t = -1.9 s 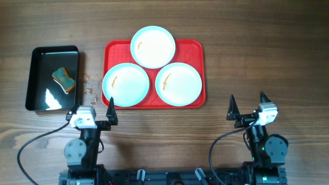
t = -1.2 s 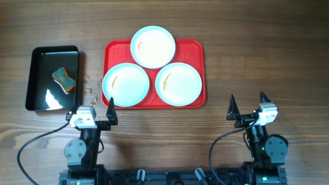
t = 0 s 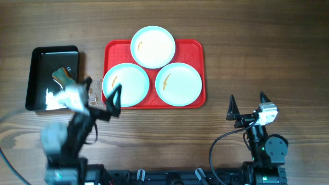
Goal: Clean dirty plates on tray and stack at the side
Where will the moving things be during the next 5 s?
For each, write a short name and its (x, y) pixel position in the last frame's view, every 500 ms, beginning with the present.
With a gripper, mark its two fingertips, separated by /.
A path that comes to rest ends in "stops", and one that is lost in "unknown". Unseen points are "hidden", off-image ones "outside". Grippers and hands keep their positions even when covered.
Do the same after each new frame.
robot's left gripper: (91, 78)/(119, 84) (84, 58)/(109, 50) (49, 52)/(69, 34) (57, 80)/(73, 62) (60, 84)/(69, 74) (65, 79)/(66, 77) (56, 86)/(68, 73) (68, 85)/(74, 78) (71, 82)/(73, 79) (58, 84)/(70, 68) (61, 72)/(61, 72)

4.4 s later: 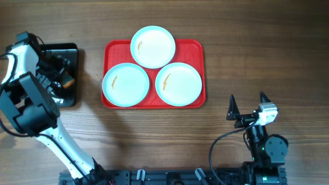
robot's left gripper: (61, 87)/(73, 70) (58, 75)/(63, 69) (56, 81)/(66, 70) (67, 81)/(72, 74) (69, 85)/(75, 77) (67, 81)/(72, 75) (53, 82)/(66, 66) (56, 82)/(66, 69) (58, 79)/(64, 71) (58, 78)/(64, 72) (62, 76)/(62, 76)

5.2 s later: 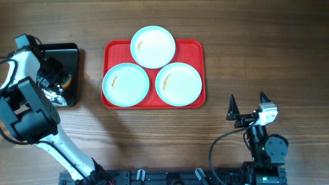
green and orange sponge: (61, 77) (52, 52) (56, 62) (49, 54) (49, 58) (50, 72) (45, 64) (39, 49) (42, 48) (49, 60) (24, 39)
robot's left gripper: (62, 77)/(62, 77) (51, 51)/(51, 51) (52, 59)/(52, 59) (50, 52)/(50, 52) (53, 66)/(53, 66) (50, 69)/(50, 69) (41, 48)/(41, 47) (57, 67)/(57, 67) (25, 27)/(25, 27) (56, 66)/(56, 66) (21, 36)/(21, 36)

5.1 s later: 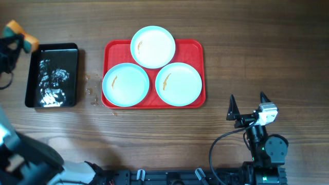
green and orange sponge: (21, 36) (39, 53) (45, 61) (33, 43) (56, 70) (45, 59) (30, 46) (22, 37) (53, 63) (43, 51) (37, 51)
robot's left gripper: (26, 39)/(26, 39) (43, 56)/(43, 56) (46, 61)/(46, 61) (35, 43)/(35, 43) (59, 71)/(59, 71) (34, 44)/(34, 44) (57, 72)/(57, 72) (18, 34)/(18, 34) (56, 63)/(56, 63) (40, 48)/(40, 48) (40, 52)/(40, 52)

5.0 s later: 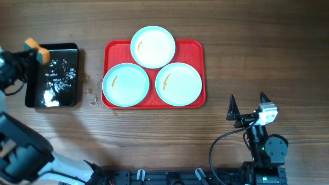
green and orange sponge: (37, 51) (52, 69) (47, 61) (43, 52) (44, 54) (42, 63) (42, 63) (41, 61) (40, 59) (34, 44) (39, 52)
robot's left gripper: (38, 50)/(38, 50) (54, 68)/(54, 68) (36, 44)/(36, 44) (49, 62)/(49, 62) (46, 57)/(46, 57) (40, 56)/(40, 56) (42, 53)/(42, 53) (42, 51)/(42, 51) (42, 57)/(42, 57) (36, 43)/(36, 43) (40, 51)/(40, 51)

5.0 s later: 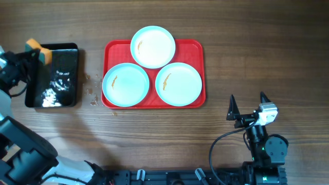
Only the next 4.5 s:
green and orange sponge: (39, 52) (42, 72) (40, 45) (48, 54) (64, 56) (82, 54) (100, 59) (104, 64) (104, 65) (116, 73)
robot's left gripper: (40, 51)/(40, 51) (41, 70)/(41, 70) (41, 36)/(41, 36) (46, 54)/(46, 54) (56, 55)/(56, 55) (84, 52)/(84, 52) (107, 59)/(107, 59) (105, 63)/(105, 63) (104, 64)/(104, 64) (112, 71)/(112, 71)
robot's right gripper: (232, 95)/(260, 92) (233, 95)/(261, 91) (244, 101)/(278, 90) (221, 62)/(246, 34) (152, 40)/(168, 27) (138, 65)/(144, 63) (144, 69)/(150, 67) (145, 76)/(150, 75) (147, 80)/(148, 79) (147, 79)/(147, 79)

